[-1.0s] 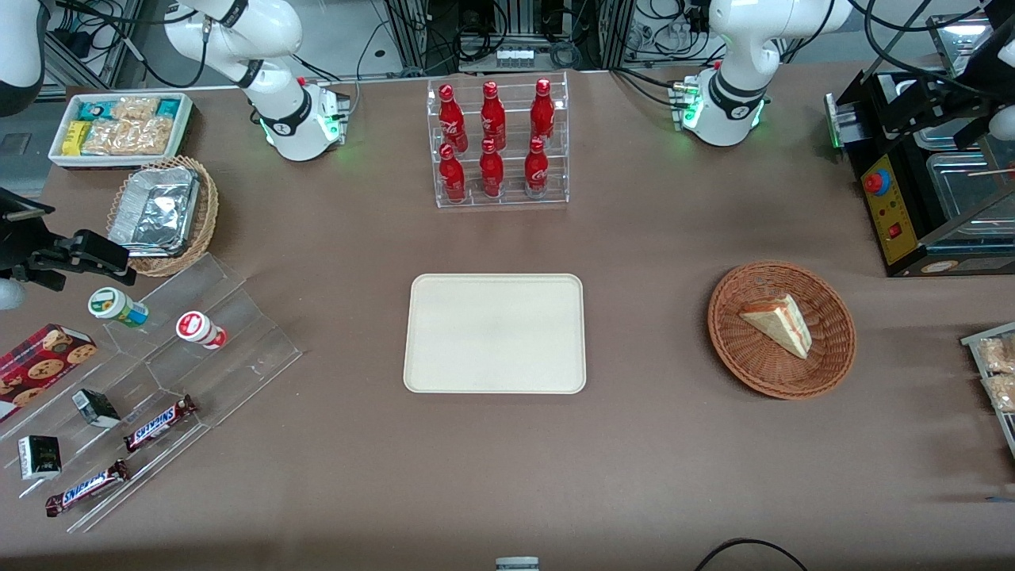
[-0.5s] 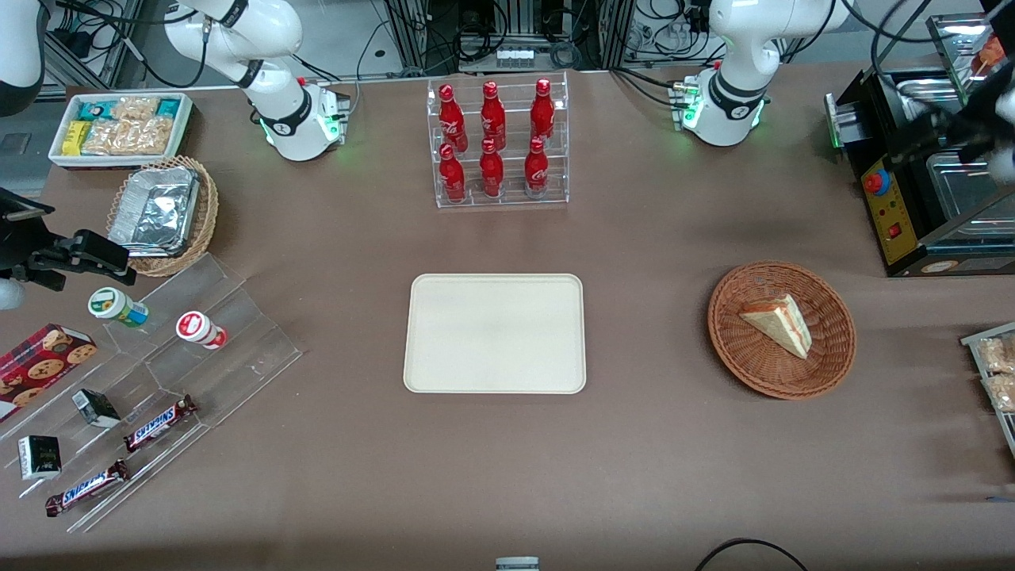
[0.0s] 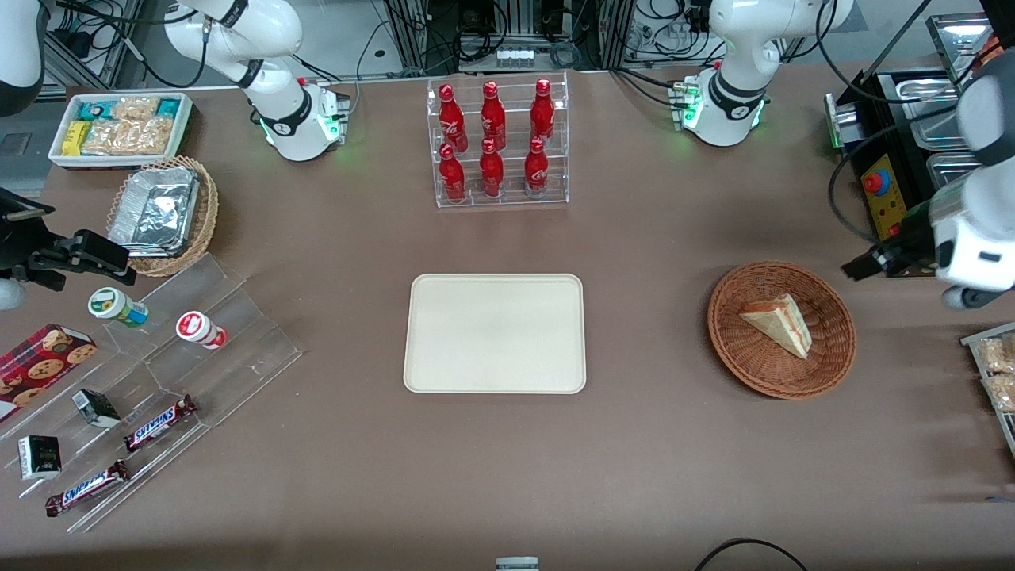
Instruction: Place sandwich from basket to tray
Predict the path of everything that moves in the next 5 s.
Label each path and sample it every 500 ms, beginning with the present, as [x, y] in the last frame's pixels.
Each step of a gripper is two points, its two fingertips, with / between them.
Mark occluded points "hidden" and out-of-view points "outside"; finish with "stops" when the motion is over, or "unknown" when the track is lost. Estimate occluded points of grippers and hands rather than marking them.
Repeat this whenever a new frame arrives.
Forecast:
triangular sandwich: [780, 324] [780, 324] [780, 324] [780, 324] [780, 324] [786, 315] [731, 306] [642, 305] [573, 311] [540, 315] [539, 319]
gripper: [847, 272]/[892, 243] [810, 310]/[838, 274] [784, 330]/[806, 296] [773, 331]/[794, 298] [775, 323]/[784, 309] [782, 307]/[789, 299] [736, 284]/[743, 280] [620, 272]/[628, 270] [563, 283]/[571, 282] [537, 294]/[544, 294] [538, 301]/[545, 300]

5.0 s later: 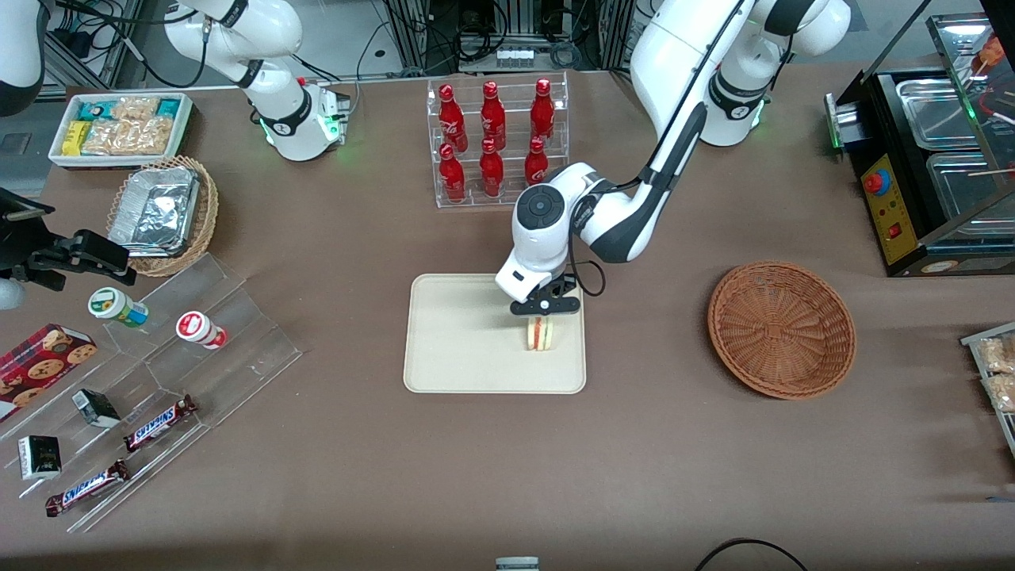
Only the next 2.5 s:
gripper: [539, 301]/[546, 301] [539, 305]/[552, 304] [531, 303]/[575, 295] [599, 295]/[648, 276] [718, 257]/[774, 236] [792, 255]/[849, 239]

